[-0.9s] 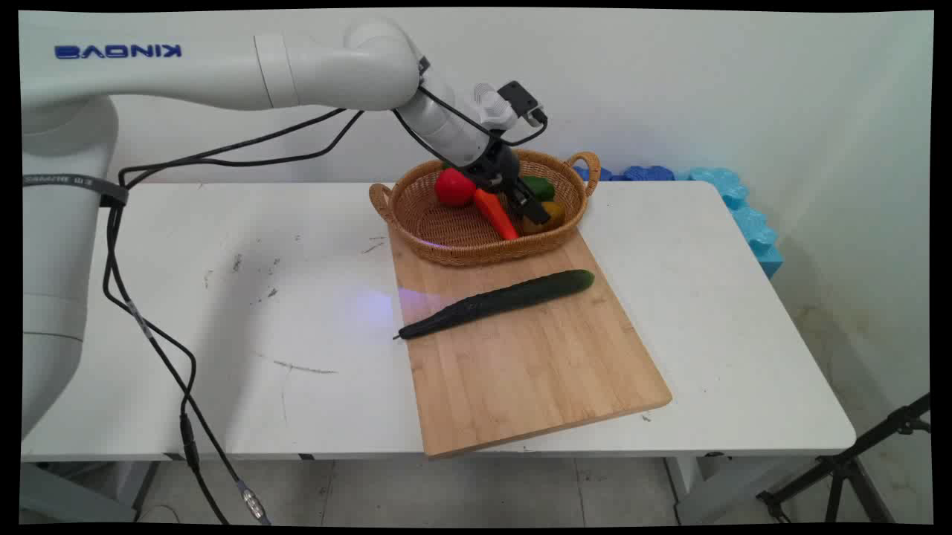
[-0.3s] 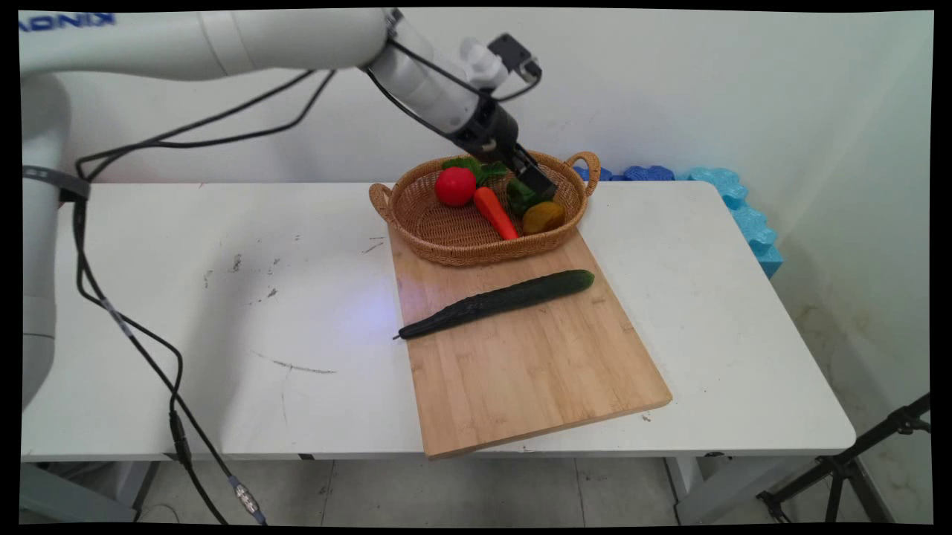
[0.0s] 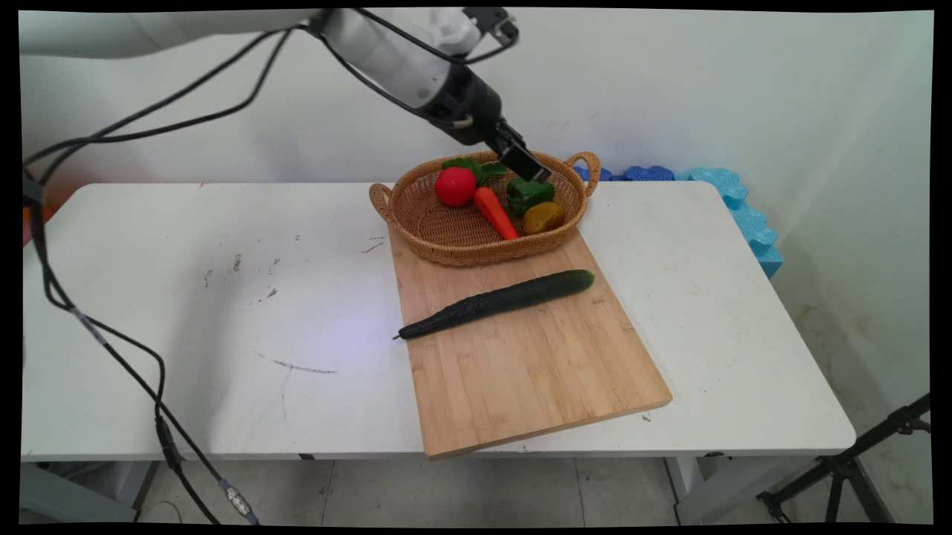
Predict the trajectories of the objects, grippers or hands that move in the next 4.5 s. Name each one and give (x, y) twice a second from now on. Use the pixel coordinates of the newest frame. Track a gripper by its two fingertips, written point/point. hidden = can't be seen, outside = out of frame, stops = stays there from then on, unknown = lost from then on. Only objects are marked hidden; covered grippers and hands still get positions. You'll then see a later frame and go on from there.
long green cucumber: (501, 300) (501, 300) (501, 300) (501, 300) (501, 300) (503, 301) (508, 288) (496, 235) (471, 193) (445, 172)
black robot gripper: (541, 180)/(530, 159) (504, 213)/(494, 191) (485, 270)/(474, 245) (490, 292)/(480, 265) (495, 313)/(486, 285) (499, 322)/(491, 299) (501, 300)/(496, 284) (487, 248)/(482, 233) (463, 204)/(458, 190) (441, 181)/(436, 167)

